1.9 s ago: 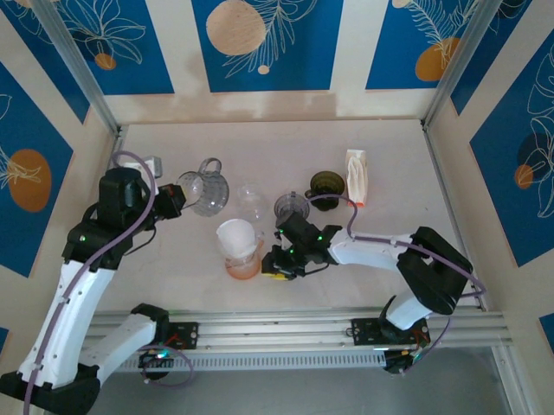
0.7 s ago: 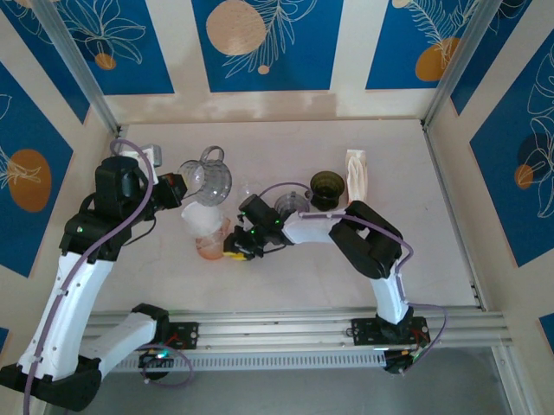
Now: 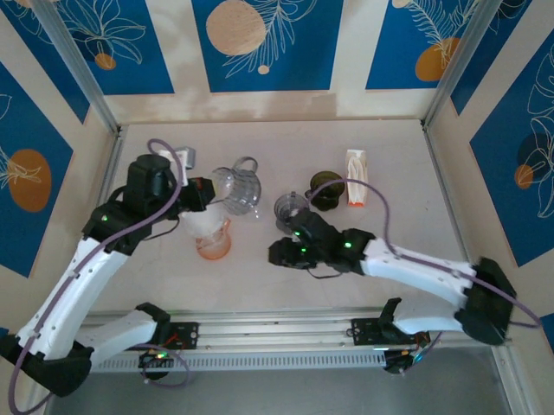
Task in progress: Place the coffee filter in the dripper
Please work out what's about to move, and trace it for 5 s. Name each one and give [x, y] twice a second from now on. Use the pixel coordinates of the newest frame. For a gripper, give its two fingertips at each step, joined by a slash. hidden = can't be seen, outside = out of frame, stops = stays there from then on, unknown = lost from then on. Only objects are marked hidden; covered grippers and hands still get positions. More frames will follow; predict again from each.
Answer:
gray glass carafe: [236, 188] [287, 248] [287, 255] [287, 261] [287, 268] stops
gray translucent dripper: [292, 212] [292, 212] [292, 212] [292, 212] [292, 212] [292, 212] [292, 212] [292, 213] [292, 213] [286, 240] [285, 250]
robot's left gripper: [213, 185]/[214, 185] [267, 233]/[267, 233] [277, 252]/[277, 252] [276, 256]/[277, 256] [267, 240]/[287, 250] [246, 212]/[276, 228] [235, 217]/[263, 235] [233, 218]/[261, 235] [232, 218]/[260, 235] [228, 217]/[257, 233] [227, 216]/[257, 232]
robot's right gripper: [270, 256]/[280, 257] [334, 243]/[345, 245] [336, 242]/[349, 244] [331, 244]/[345, 246] [325, 238]/[340, 240] [331, 196]/[345, 201] [301, 208]/[315, 212] [304, 208]/[305, 208] [309, 204]/[310, 204] [300, 241]/[302, 241] [302, 248]/[303, 248]

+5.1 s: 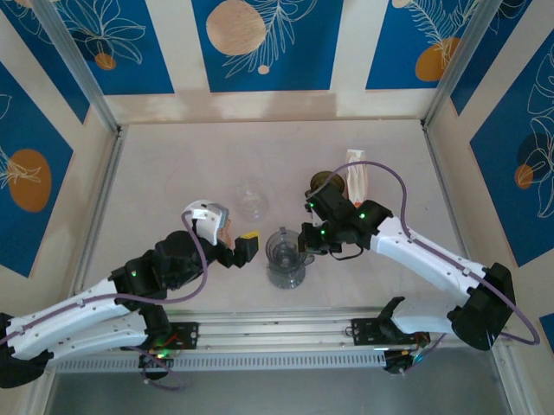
white paper coffee filter: [355, 176] [355, 176] [355, 176] [355, 176] [355, 176] [355, 176] [355, 176] [356, 176] [359, 176] [351, 192] [318, 241]
robot's right gripper: [301, 248]/[303, 248] [297, 248]/[313, 249] [329, 205]/[343, 207] [350, 174]/[359, 176] [356, 167]/[364, 169] [356, 166]/[363, 168] [357, 168]/[359, 168] [358, 164]/[359, 164] [371, 163]/[372, 163] [342, 191]/[343, 191] [317, 233]/[317, 233]

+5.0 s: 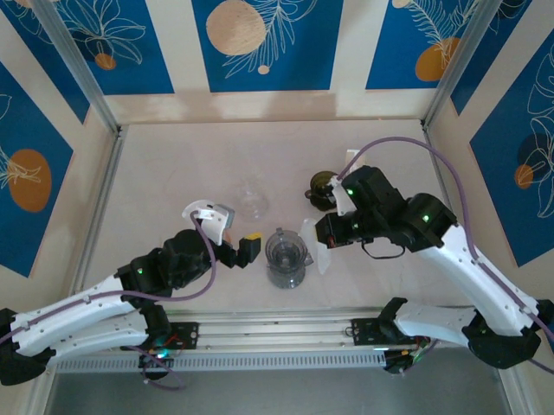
white paper coffee filter: [316, 245] [302, 247] [293, 248] [289, 247] stops
robot's left gripper: [229, 217]/[259, 233] [226, 216]/[256, 232] [225, 216]/[255, 232] [227, 219]/[257, 235] [238, 219]/[264, 235] [257, 230]/[280, 246] [250, 231]/[275, 245] stops
robot's right gripper: [317, 233]/[318, 233] [303, 236]/[304, 236] [286, 233]/[287, 232] [280, 237]/[281, 237] [286, 230]/[303, 227] [300, 246]/[319, 243] [302, 248]/[320, 245] [301, 247]/[319, 244] [306, 247]/[324, 245] [295, 242]/[317, 238] [291, 249]/[312, 243]

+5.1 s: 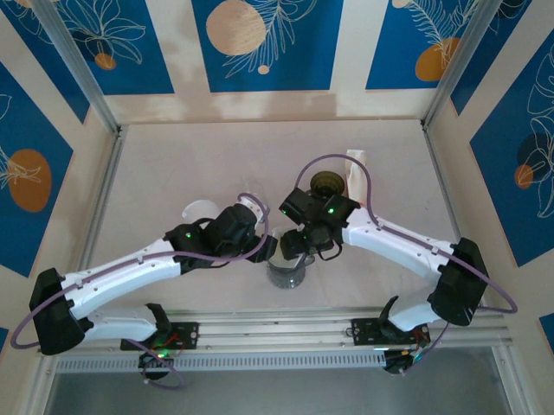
robot's right gripper: [290, 251]/[311, 245] [289, 254]/[310, 247] [289, 256]/[310, 249] [290, 252]/[311, 246] [297, 249]/[319, 244] [300, 252]/[320, 247] [300, 251]/[321, 247] [303, 251]/[323, 247] [302, 249]/[325, 245] [307, 244]/[330, 240] [299, 250]/[322, 245]

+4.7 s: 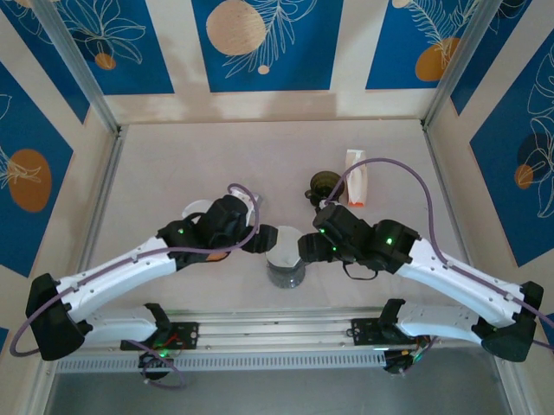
robot's left gripper: [250, 226]/[273, 232] [250, 230]/[270, 235] [250, 230]/[269, 235] [251, 231]/[269, 235] [251, 232]/[269, 236] [251, 232]/[269, 237] [251, 232]/[270, 236] [249, 231]/[270, 236] [245, 214]/[267, 218] [256, 169]/[272, 172] [259, 180]/[272, 182]
robot's right gripper: [304, 246]/[328, 242] [302, 253]/[324, 249] [293, 245]/[317, 240] [286, 245]/[310, 239] [288, 251]/[310, 244] [287, 252]/[309, 245] [302, 243]/[326, 237] [312, 244]/[336, 241] [315, 243]/[339, 239] [317, 245]/[341, 241] [323, 248]/[347, 245]

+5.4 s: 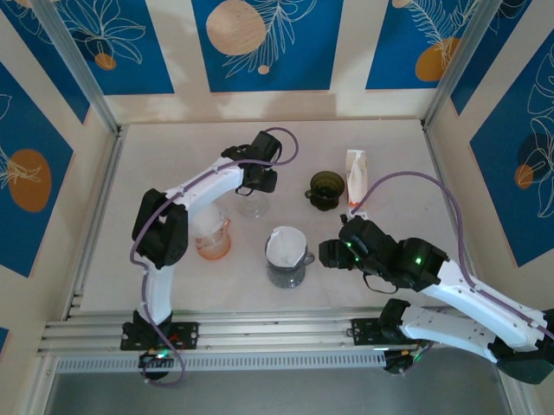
gray glass carafe: [287, 268] [287, 268] [287, 268] [287, 268] [287, 268] [287, 268] [287, 268] [280, 260] [272, 252] [260, 231] [250, 213]
gray translucent dripper: [286, 251] [286, 251] [286, 251] [286, 251] [286, 251] [286, 251] [286, 251] [278, 242] [270, 232] [258, 210] [248, 191]
white paper coffee filter: [286, 246] [286, 246] [286, 246] [286, 246] [286, 246] [286, 246] [286, 246] [278, 237] [269, 226] [257, 204] [247, 184]
clear glass carafe: [251, 200] [253, 200] [254, 200] [255, 199] [255, 196] [257, 187] [260, 175] [258, 165] [255, 156] [255, 149] [255, 143]
robot's left gripper: [258, 182]/[269, 184] [255, 181]/[269, 185] [258, 184]/[272, 188] [264, 193]/[269, 194] [265, 192]/[266, 193] [267, 181]/[267, 181] [269, 166]/[270, 167] [263, 149]/[263, 149] [260, 148]/[261, 148] [259, 139]/[260, 140] [258, 133]/[259, 133]
robot's right gripper: [324, 249]/[348, 246] [326, 250]/[350, 248] [328, 252]/[352, 250] [328, 252]/[352, 250] [328, 265]/[349, 264] [309, 291]/[319, 291] [298, 291]/[306, 293] [288, 279]/[295, 282] [277, 265]/[284, 267] [265, 242]/[272, 244] [253, 223]/[259, 226]

